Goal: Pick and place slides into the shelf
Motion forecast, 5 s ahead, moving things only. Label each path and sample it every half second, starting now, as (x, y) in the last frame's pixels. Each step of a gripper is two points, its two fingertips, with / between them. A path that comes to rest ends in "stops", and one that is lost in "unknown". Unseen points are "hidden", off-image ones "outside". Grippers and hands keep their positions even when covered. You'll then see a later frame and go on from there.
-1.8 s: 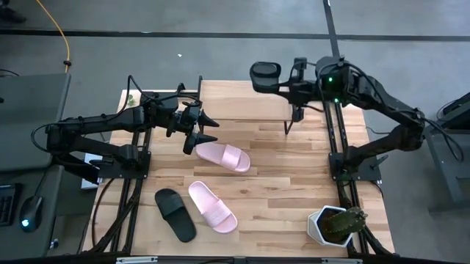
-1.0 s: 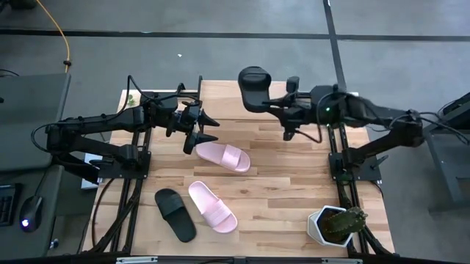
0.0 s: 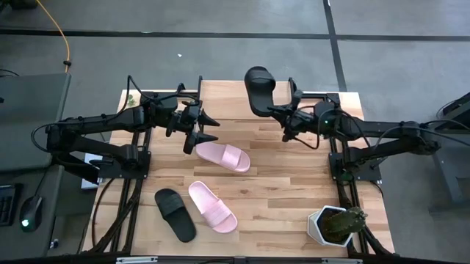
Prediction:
black slide sandal: (260, 92) (257, 93) (253, 95) (252, 96) (252, 95) (253, 95) (254, 96) (255, 98) (254, 100) stops
robot's right gripper: (267, 110)/(267, 109) (260, 110)/(260, 109) (257, 110)/(257, 109) (256, 110)/(256, 109) (256, 110)/(256, 109) (259, 111)/(259, 110) (259, 114)/(259, 111) (260, 119)/(259, 113) (259, 123)/(259, 116) (260, 128)/(259, 117) (260, 128)/(260, 117)

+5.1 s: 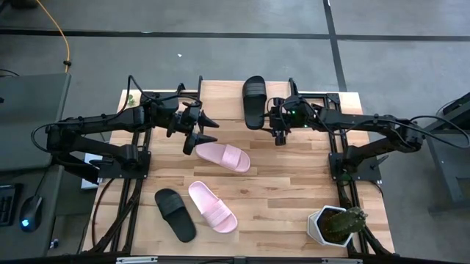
robot's left gripper: (219, 127)/(217, 139) (215, 133)/(214, 144) (203, 147)/(202, 157) (189, 154)/(189, 163) (180, 167)/(180, 174) (173, 175)/(173, 181) (170, 179)/(170, 185) (168, 184)/(169, 190) (169, 186)/(170, 194) (170, 198)/(170, 204) (171, 199)/(171, 205)
robot's right gripper: (260, 128)/(260, 117) (261, 131)/(261, 120) (258, 134)/(258, 122) (257, 137)/(257, 125) stops

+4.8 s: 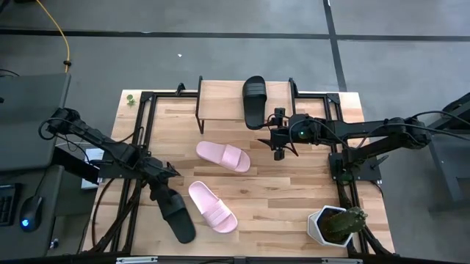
black slide sandal: (175, 216) (176, 216) (176, 216) (176, 217) (177, 217) (179, 218) (180, 218) (181, 220) (185, 219) (194, 205) (205, 192)
robot's left gripper: (171, 199)/(171, 205) (172, 201)/(172, 207) (172, 202)/(172, 207) (172, 203)/(172, 206) (173, 204)/(173, 204) (175, 204)/(175, 204) (174, 207)/(174, 207) (174, 209)/(174, 209) (176, 208)/(176, 208) (183, 194)/(183, 194) (191, 179)/(190, 179)
robot's right gripper: (257, 139)/(257, 127) (257, 139)/(257, 127) (257, 139)/(257, 127) (257, 139)/(257, 127) (257, 139)/(257, 127) (257, 139)/(257, 127) (256, 138)/(256, 126) (256, 138)/(257, 126) (255, 141)/(254, 129) (253, 150)/(252, 138) (254, 165)/(252, 155)

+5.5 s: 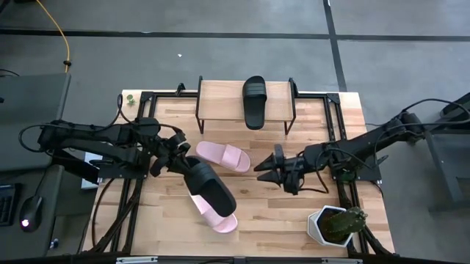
robot's left gripper: (193, 175)/(193, 175) (195, 177)/(195, 177) (193, 177)/(193, 178) (195, 172)/(195, 172) (195, 172)/(195, 172) (196, 173)/(196, 173) (198, 174)/(198, 174) (198, 173)/(198, 173) (199, 173)/(198, 173) (199, 172)/(199, 172) (202, 170)/(198, 173)
robot's right gripper: (256, 178)/(253, 170) (240, 183)/(237, 175) (233, 190)/(228, 183) (235, 198)/(231, 192) (236, 202)/(231, 197) (234, 207)/(230, 202) (231, 208)/(227, 203) (230, 210)/(226, 204) (229, 208)/(226, 205) stops

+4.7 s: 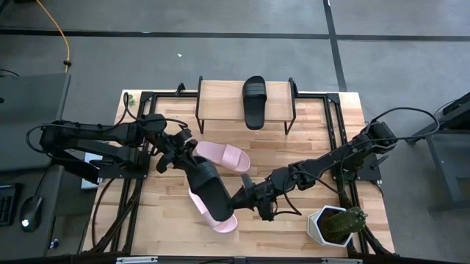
black slide sandal: (209, 188) (211, 185) (212, 178) (219, 163) (231, 147) (239, 125) (248, 114) (262, 103) (271, 97) (274, 95) (278, 92)
robot's left gripper: (200, 171)/(199, 172) (202, 170)/(197, 174) (208, 150)/(204, 157) (206, 138)/(203, 147) (203, 139)/(199, 148) (203, 137)/(200, 146) stops
robot's right gripper: (227, 206)/(227, 206) (226, 203)/(226, 202) (225, 198)/(224, 197) (229, 185)/(229, 184) (239, 166)/(239, 165) (246, 143)/(246, 142) (254, 129)/(254, 128) (270, 115)/(270, 114) (278, 108)/(278, 107) (278, 103)/(279, 102) (282, 97)/(282, 96)

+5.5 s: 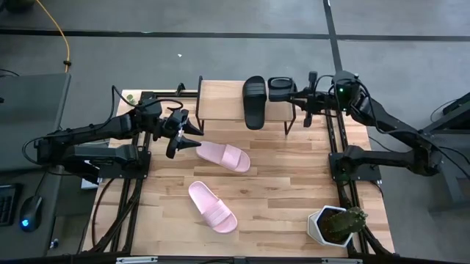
black slide sandal: (281, 89) (281, 84) (281, 79) (281, 78) (281, 81) (281, 83) (281, 84) (281, 86) (280, 89) (278, 93) (277, 96)
robot's right gripper: (284, 97)/(284, 96) (283, 97)/(283, 96) (285, 88)/(285, 87) (287, 84)/(287, 83) (288, 85)/(288, 85) (288, 89)/(288, 88) (286, 87)/(286, 86) (286, 91)/(286, 90) (280, 97)/(280, 96) (281, 100)/(282, 99) (279, 109)/(279, 108)

